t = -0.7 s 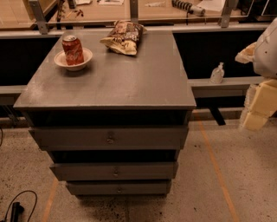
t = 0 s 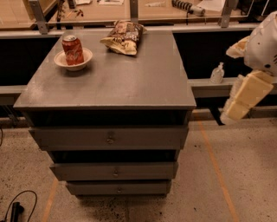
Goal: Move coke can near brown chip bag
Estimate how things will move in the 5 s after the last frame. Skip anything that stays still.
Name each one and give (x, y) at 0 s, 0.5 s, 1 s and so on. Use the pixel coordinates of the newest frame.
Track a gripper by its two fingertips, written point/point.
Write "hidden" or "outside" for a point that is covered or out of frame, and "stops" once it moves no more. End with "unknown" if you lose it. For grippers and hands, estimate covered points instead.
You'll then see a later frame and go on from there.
robot gripper: (225, 120)/(228, 52) (186, 93)/(195, 42) (147, 66)/(163, 32) (116, 51)/(137, 28) (100, 60)/(126, 36) (85, 70)/(114, 44) (76, 71)/(107, 46) (68, 67)/(101, 43) (60, 61)/(93, 40) (54, 55)/(85, 38) (59, 47)/(78, 42)

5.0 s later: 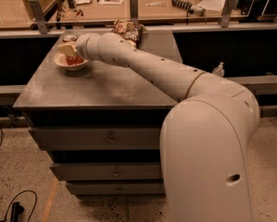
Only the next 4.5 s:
red coke can: (73, 51) (75, 47) (83, 40) (95, 35) (111, 36) (115, 41) (119, 46) (121, 47) stops
robot gripper: (59, 47)/(78, 42) (61, 42)/(81, 38) (70, 33)/(89, 30) (82, 27)/(102, 24) (98, 29)/(118, 26) (103, 35)/(122, 32) (106, 42)/(126, 38) (104, 46)/(132, 35) (108, 47)/(141, 33) (112, 46)/(148, 30)

